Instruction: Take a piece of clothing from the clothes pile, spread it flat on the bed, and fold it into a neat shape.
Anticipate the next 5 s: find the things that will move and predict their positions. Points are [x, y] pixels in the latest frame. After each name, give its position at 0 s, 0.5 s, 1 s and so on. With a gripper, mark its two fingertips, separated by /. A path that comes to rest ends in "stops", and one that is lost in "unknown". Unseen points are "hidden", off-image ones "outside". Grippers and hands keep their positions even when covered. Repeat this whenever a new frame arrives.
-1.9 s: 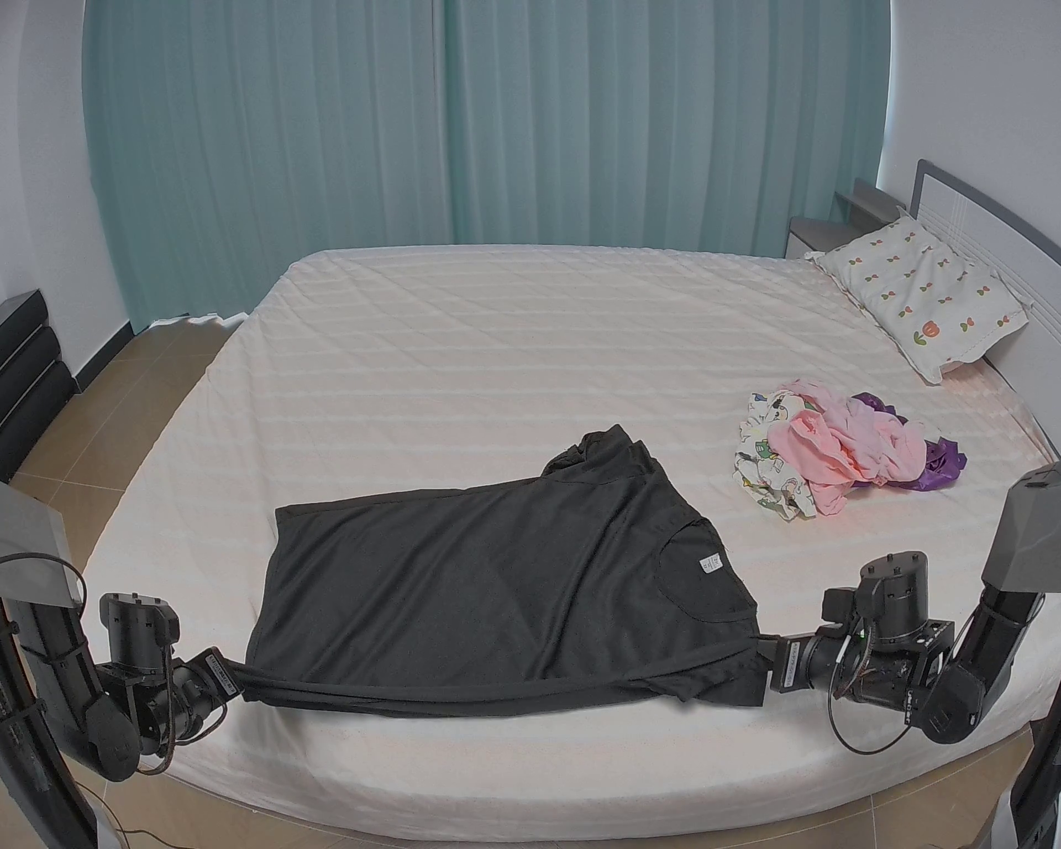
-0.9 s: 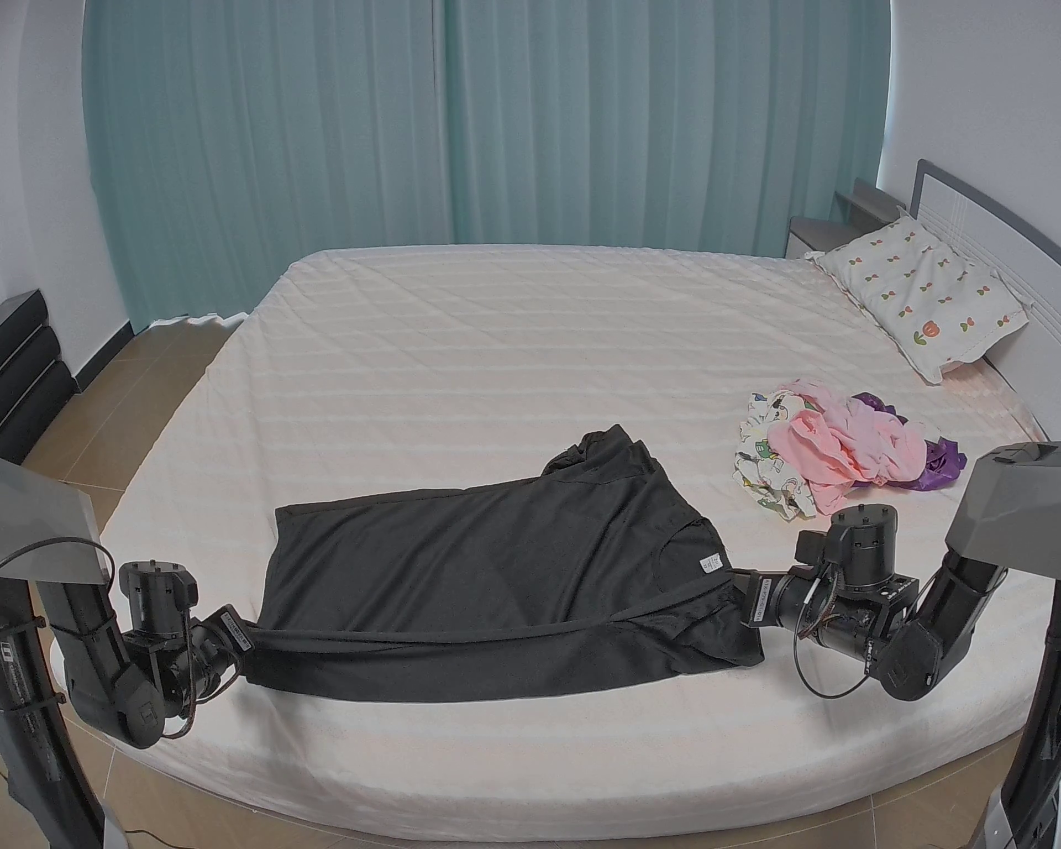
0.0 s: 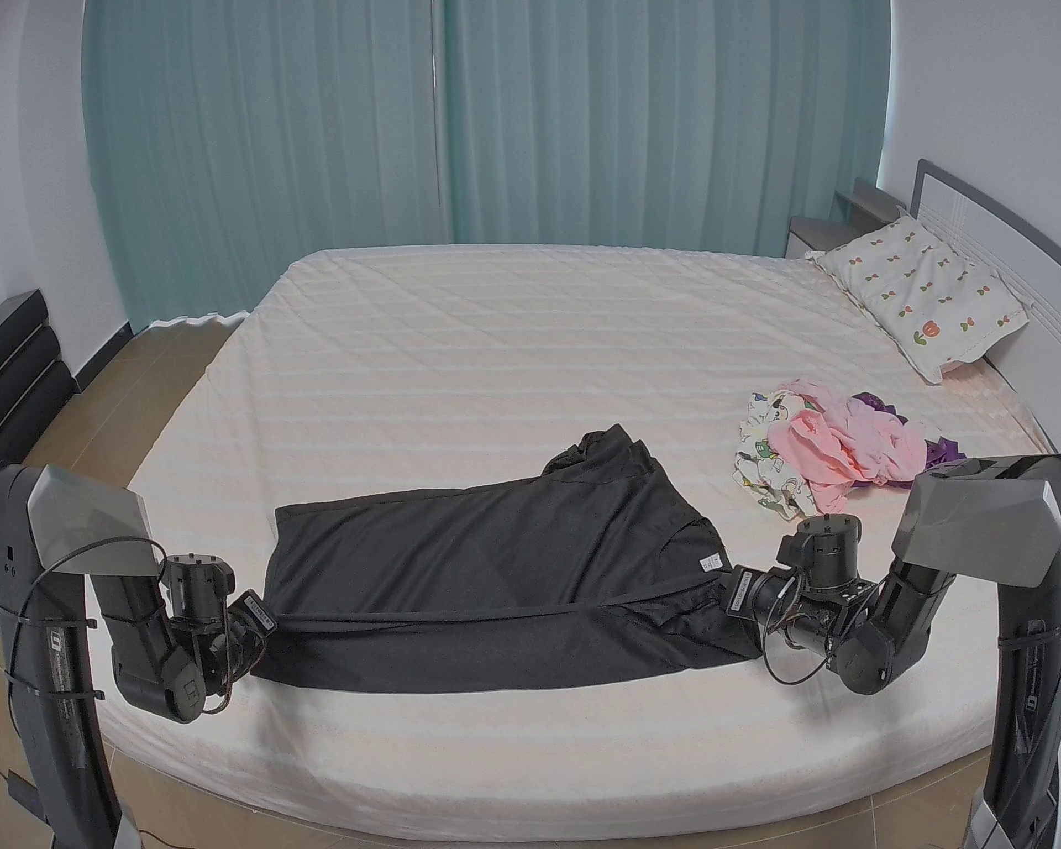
robot's left gripper: [252, 617]/[255, 614] [258, 617]/[261, 614] [240, 636]/[279, 587] [244, 619]/[269, 559] [281, 638]/[317, 581] [312, 649]/[355, 598] [289, 608]/[329, 557] [263, 590]/[296, 537] [249, 612]/[291, 572] [242, 644]/[286, 611] [245, 668]/[248, 666]
robot's right gripper: [727, 575]/[730, 576] [708, 561]/[726, 568] [690, 544]/[736, 579] [673, 544]/[716, 586] [672, 547]/[716, 589] [672, 548]/[716, 590] [672, 548]/[716, 590] [673, 550]/[717, 591] stops

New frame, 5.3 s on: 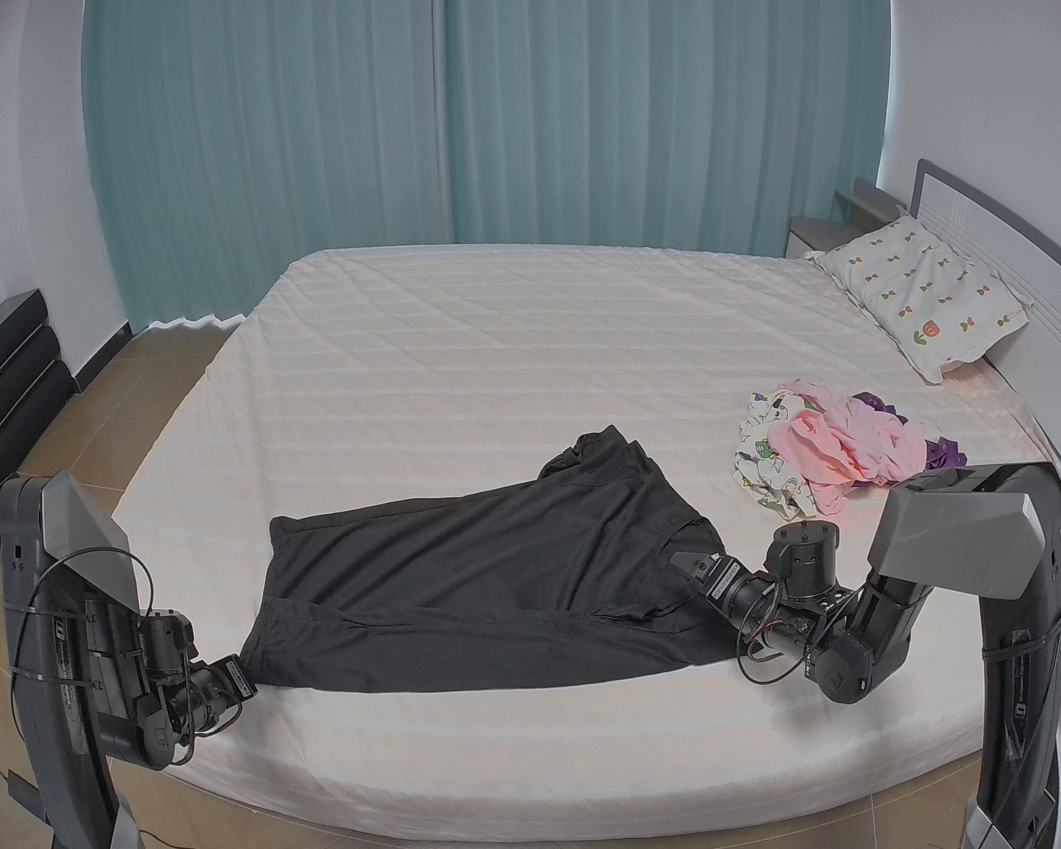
robot's left gripper: [238, 675]/[241, 673] [211, 669]/[257, 635] [214, 645]/[250, 599] [221, 639]/[254, 590] [223, 641]/[255, 592] [224, 642]/[256, 593] [224, 646]/[256, 598] stops
robot's right gripper: [678, 557]/[723, 597] [677, 557]/[722, 597] [664, 551]/[704, 598] [652, 559]/[695, 605] [652, 557]/[696, 601] [672, 578]/[676, 582] [683, 575]/[685, 578] [691, 591]/[693, 594] [692, 621]/[698, 624] [675, 618]/[735, 642] [673, 583]/[726, 613]

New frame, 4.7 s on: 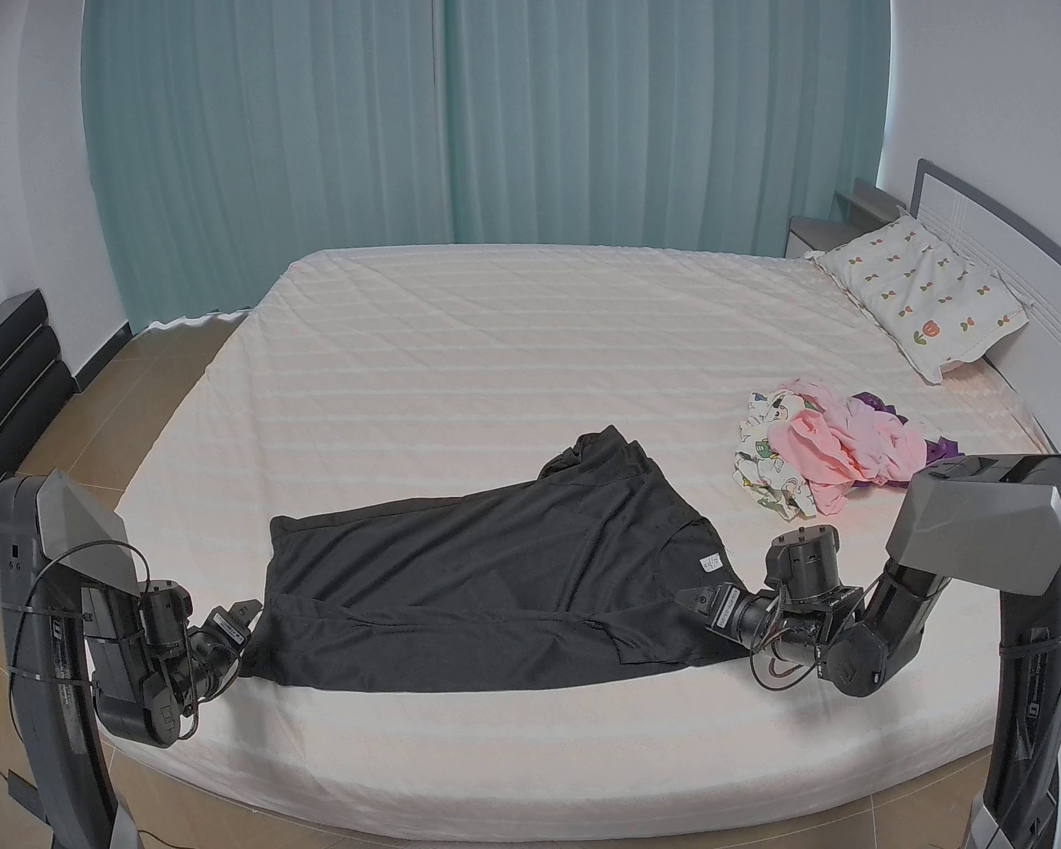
black t-shirt: [514, 582] [514, 582] [514, 582] [514, 582] [514, 582] [515, 603] [516, 626] stops
robot's left gripper: [226, 653]/[259, 606] [225, 651]/[258, 603] [225, 650]/[258, 603] [225, 651]/[258, 603] [216, 643]/[250, 596] [210, 637]/[244, 589] [222, 627]/[257, 580] [240, 612]/[292, 588] [248, 629]/[302, 609] [252, 649]/[306, 630] [262, 646]/[266, 645]
robot's right gripper: [681, 595]/[738, 623] [671, 580]/[723, 610] [706, 599]/[709, 600] [713, 595]/[718, 598] [702, 563]/[750, 599] [712, 550]/[759, 588] [709, 560]/[756, 597] [706, 571]/[754, 606] stops

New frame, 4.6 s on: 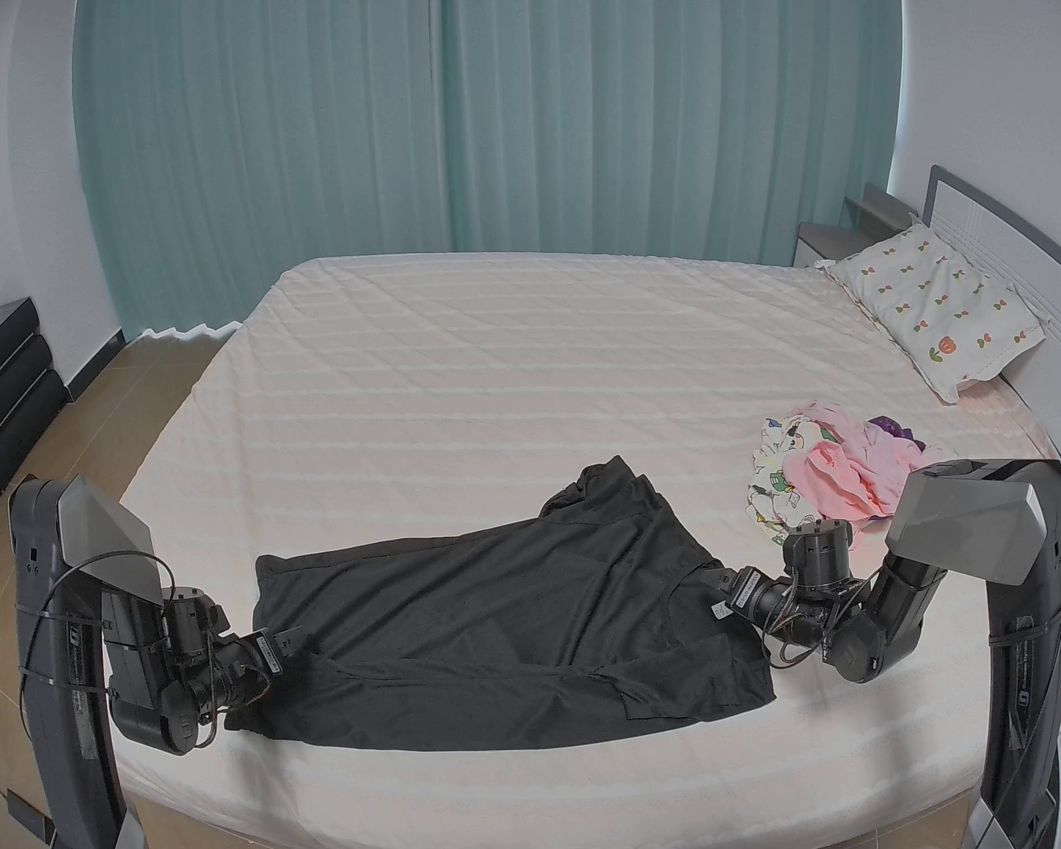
robot's left gripper: [255, 648]/[302, 631] [260, 646]/[264, 645] [248, 636]/[252, 634] [253, 634]/[257, 632] [252, 634]/[255, 631] [250, 635]/[254, 633] [240, 636]/[244, 634] [227, 629]/[231, 626] [220, 646]/[269, 614] [224, 621]/[279, 612] [228, 632]/[284, 632]
robot's right gripper: [707, 575]/[756, 608] [707, 574]/[757, 607] [691, 577]/[745, 599] [682, 631]/[736, 630] [674, 641]/[725, 639] [704, 640]/[707, 640] [713, 618]/[716, 618] [715, 618]/[718, 618] [711, 626]/[714, 626] stops

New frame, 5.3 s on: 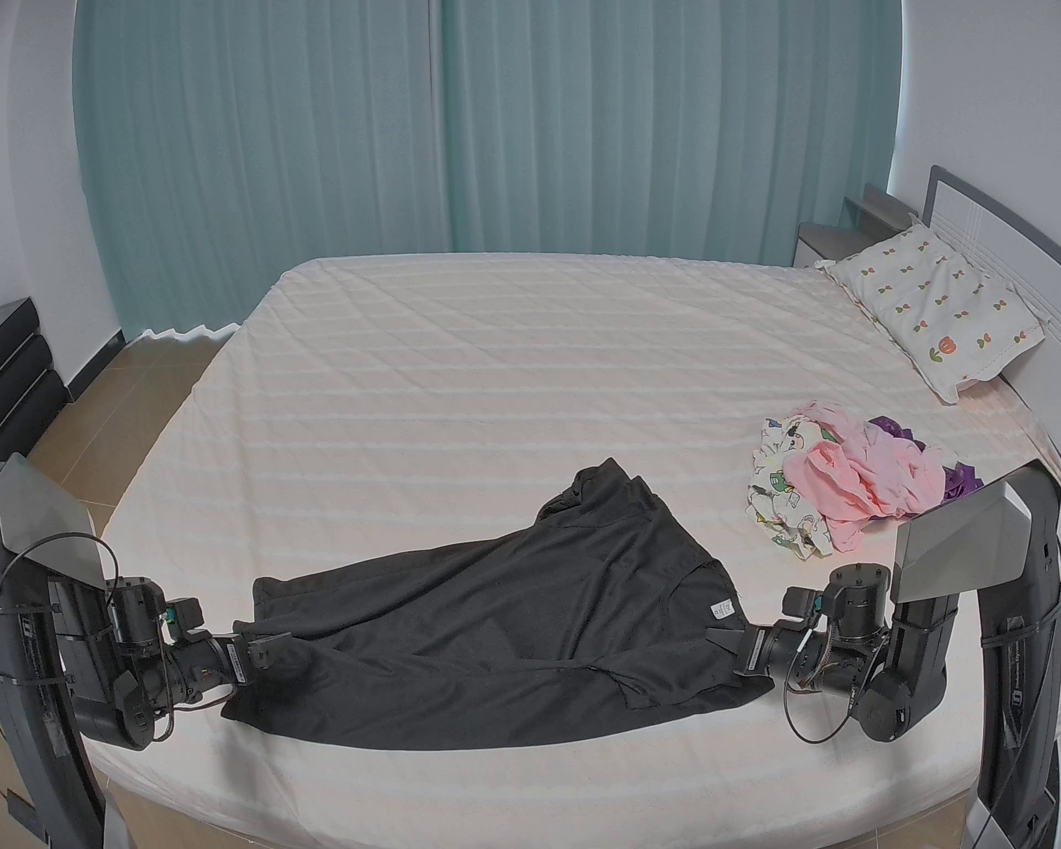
robot's left gripper: [234, 636]/[289, 636] [243, 637]/[293, 636] [239, 652]/[242, 652] [227, 652]/[230, 651] [205, 636]/[252, 618] [215, 574]/[262, 550] [241, 590]/[289, 575] [245, 546]/[248, 545] [244, 573]/[283, 556] [248, 584]/[293, 565] [250, 585]/[253, 584]
robot's right gripper: [711, 630]/[713, 631] [710, 630]/[713, 630] [711, 630]/[714, 630] [710, 629]/[713, 630] [711, 632]/[714, 632] [703, 639]/[705, 639] [699, 643]/[702, 643] [700, 640]/[703, 641] [699, 645]/[702, 645] stops

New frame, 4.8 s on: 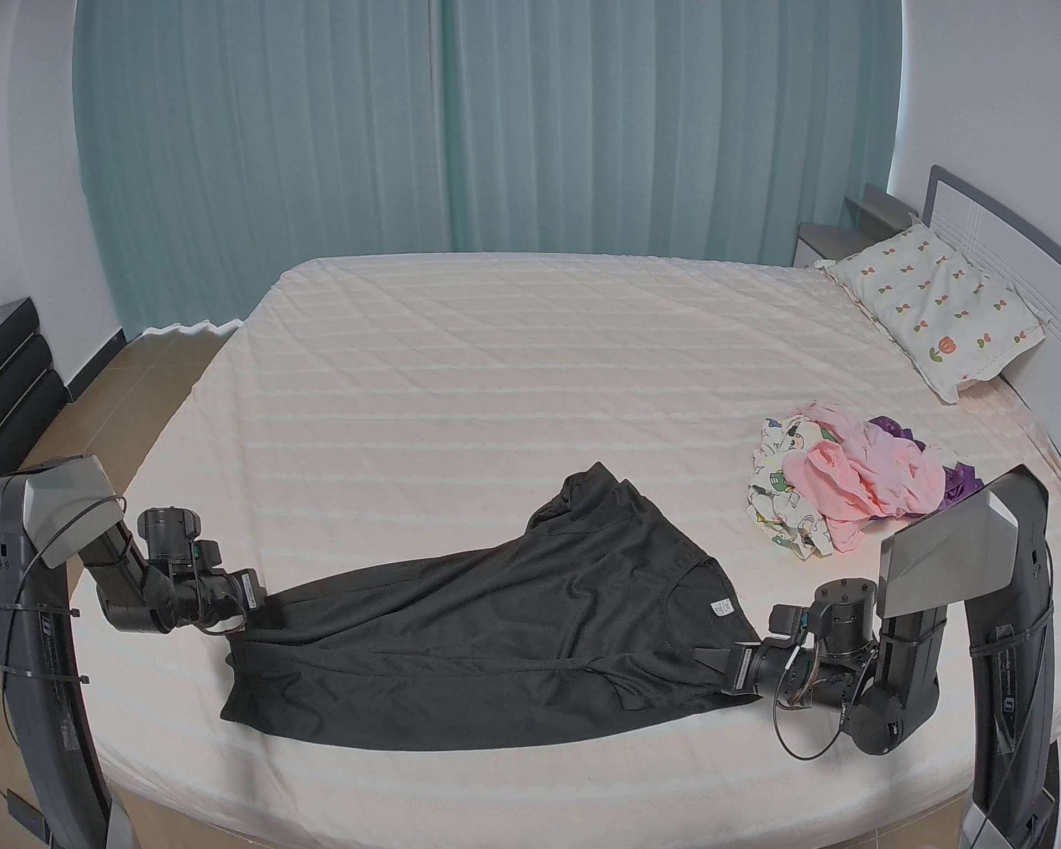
robot's left gripper: [262, 593]/[266, 592] [238, 547]/[242, 545] [252, 509]/[256, 508] [228, 523]/[276, 497] [232, 586]/[283, 570] [234, 606]/[287, 601] [255, 617]/[284, 615] [250, 613]/[253, 613] [217, 612]/[220, 612] [200, 642]/[203, 642] [207, 670]/[210, 670]
robot's right gripper: [698, 650]/[701, 650] [698, 652]/[701, 652] [697, 654]/[700, 654] [697, 655]/[700, 655] [694, 657]/[698, 657] [693, 658]/[695, 658] [692, 657]/[695, 657] [693, 656]/[696, 656] [699, 632]/[702, 632] [719, 626]/[722, 627] [734, 651]/[737, 651]

